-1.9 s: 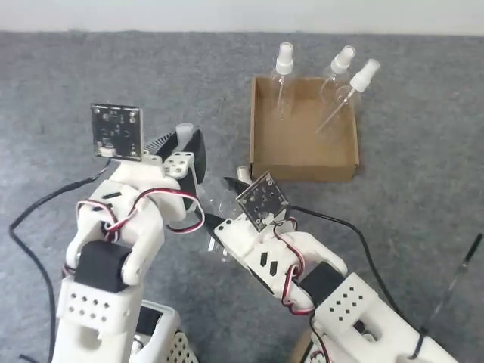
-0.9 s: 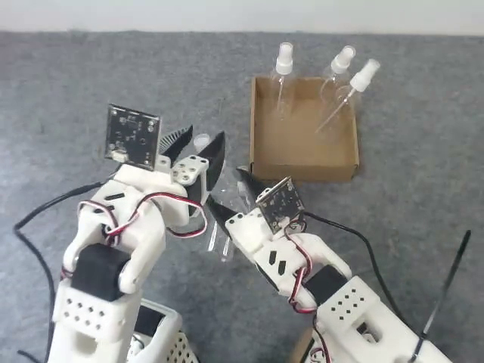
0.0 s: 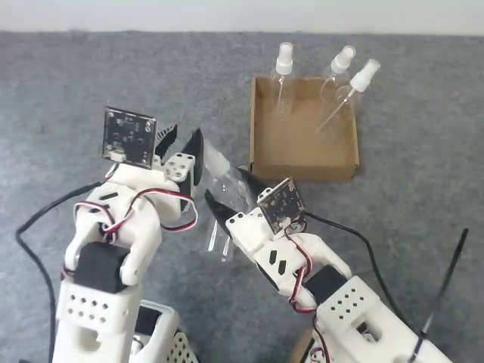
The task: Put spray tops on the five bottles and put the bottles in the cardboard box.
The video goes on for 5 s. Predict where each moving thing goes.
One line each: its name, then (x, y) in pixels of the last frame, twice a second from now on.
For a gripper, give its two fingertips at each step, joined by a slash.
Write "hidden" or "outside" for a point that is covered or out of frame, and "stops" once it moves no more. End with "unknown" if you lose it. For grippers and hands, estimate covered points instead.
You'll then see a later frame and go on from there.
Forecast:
clear plastic bottle: (237, 197) (227, 160) (213, 123) (215, 157) (275, 132) (281, 118) (283, 118) (281, 123) (280, 123) (278, 123) (276, 123)
white spray top with tube: (221, 169) (211, 128) (197, 88) (202, 123) (272, 99) (281, 86) (284, 89) (282, 96) (282, 96) (280, 96) (277, 96)
left gripper: (177, 124)/(200, 128) (176, 150)/(215, 160) (175, 170)/(228, 185) (181, 169)/(233, 189) (180, 169)/(232, 184) (161, 166)/(180, 170) (154, 164)/(159, 165) stops
right gripper: (207, 189)/(238, 167) (199, 153)/(231, 132) (188, 118)/(221, 98) (187, 150)/(222, 130) (246, 113)/(288, 102) (261, 96)/(296, 90) (267, 98)/(299, 93) (264, 105)/(297, 98) (264, 105)/(296, 100) (262, 108)/(294, 102) (260, 110)/(293, 104)

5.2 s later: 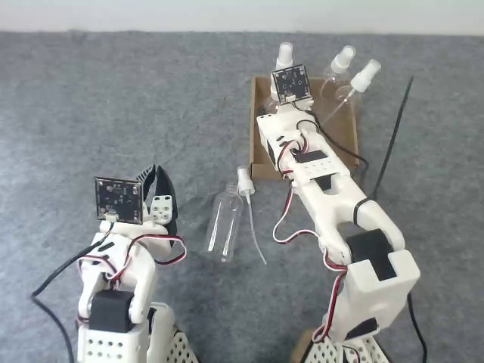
clear plastic bottle: (225, 224) (225, 224) (225, 224) (225, 224) (225, 224) (225, 224) (217, 225) (228, 220) (319, 195) hidden hidden
left gripper: (154, 164)/(160, 165) (154, 164)/(160, 165) (154, 164)/(160, 165) (154, 164)/(160, 165) (141, 163)/(147, 163) (74, 138)/(80, 137) (62, 134)/(68, 133) (73, 139)/(79, 138) (123, 157)/(132, 157) (198, 172)/(211, 174) (219, 180)/(242, 182)
right gripper: (260, 110)/(293, 104) (260, 110)/(293, 104) (260, 110)/(298, 103) (262, 73)/(299, 68) (233, 155)/(259, 144) (203, 205)/(239, 193) (193, 219)/(227, 207) (209, 219)/(239, 207) (309, 200)/(339, 189) (417, 204)/(447, 199) (423, 213)/(455, 208)

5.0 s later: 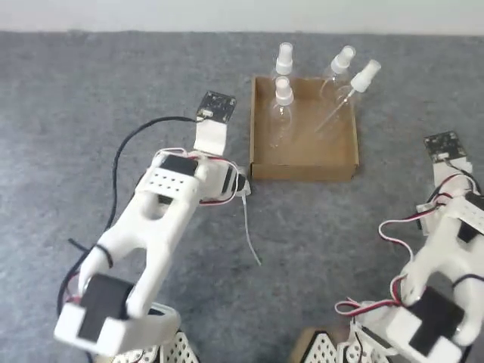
white spray top with tube: (246, 206) (241, 207) (239, 207) (233, 244) (216, 339) (236, 305) (236, 305) (237, 296) (237, 287) (237, 281) (236, 279)
left gripper: (219, 180)/(242, 182) (222, 179)/(243, 182) (222, 175)/(240, 178) (216, 169)/(230, 171) (199, 161)/(206, 163) (170, 204)/(180, 209) (171, 259)/(176, 278) (182, 265)/(185, 283) (192, 270)/(193, 289) (199, 272)/(198, 291) (198, 270)/(197, 290)

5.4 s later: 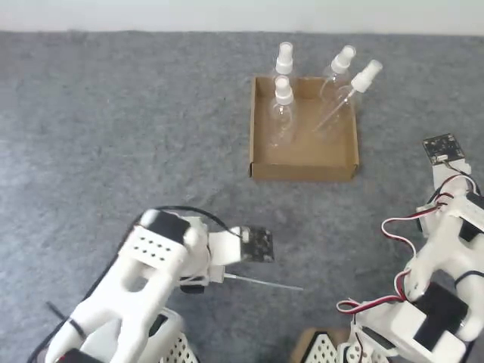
white spray top with tube: (236, 278) (236, 275) (232, 260) (213, 220) (197, 194) (194, 191) (194, 191) (194, 189) (190, 189) (186, 189) (163, 202)
left gripper: (198, 268)/(196, 289) (200, 264)/(198, 285) (197, 252)/(195, 272) (177, 219)/(178, 237) (160, 194)/(166, 213) (151, 183)/(164, 194) (155, 191)/(175, 190) (150, 196)/(185, 185) (149, 196)/(180, 191) (148, 197)/(175, 196) (132, 203)/(153, 207)

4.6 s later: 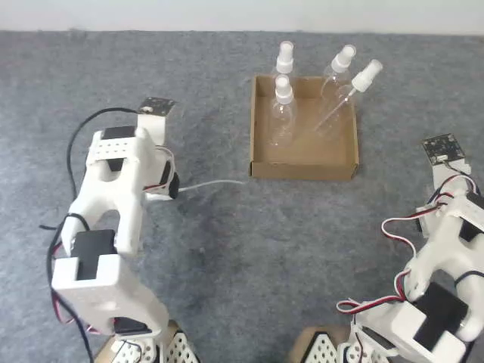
white spray top with tube: (185, 189) (157, 205) (148, 209) (155, 213) (161, 216) (167, 220) (166, 219) (160, 210) (153, 196) (150, 201) (150, 202)
left gripper: (148, 197)/(174, 197) (129, 204)/(148, 209) (95, 189)/(115, 192) (117, 190)/(138, 193) (140, 190)/(162, 193) (163, 191)/(185, 194) (164, 189)/(185, 192) (157, 177)/(178, 179) (141, 155)/(164, 153) (135, 158)/(155, 156) (135, 160)/(154, 158)
right gripper: (423, 215)/(455, 209) (423, 215)/(455, 209) (423, 215)/(455, 209) (428, 218)/(459, 212) (432, 220)/(463, 215) (436, 223)/(467, 218) (436, 223)/(467, 218) (436, 223)/(467, 218) (424, 218)/(459, 211) (410, 210)/(450, 201) (410, 204)/(452, 197)

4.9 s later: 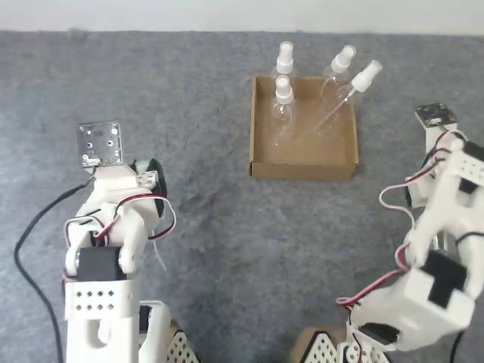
clear plastic bottle: (439, 223) (440, 220) (441, 218) (442, 216) (266, 174) (218, 206) (203, 205) (204, 204) (204, 204) (211, 197) (214, 193)
white spray top with tube: (150, 202) (150, 202) (150, 202) (148, 194) (119, 150) (101, 134) (124, 127) (139, 124) (158, 130) (190, 154) (198, 157)
left gripper: (135, 160)/(154, 158) (136, 160)/(154, 158) (136, 160)/(154, 158) (132, 153)/(152, 151) (100, 110)/(124, 106) (74, 90)/(100, 86) (96, 81)/(121, 77) (111, 72)/(136, 69) (131, 87)/(156, 81) (172, 119)/(193, 119) (181, 128)/(208, 129)
right gripper: (410, 204)/(452, 197) (412, 203)/(451, 196) (413, 203)/(450, 195) (409, 190)/(443, 180) (281, 182)/(307, 159) (201, 215)/(225, 187) (182, 212)/(208, 181) (182, 211)/(207, 180) (183, 212)/(207, 181) (192, 206)/(217, 175) (199, 197)/(225, 170)

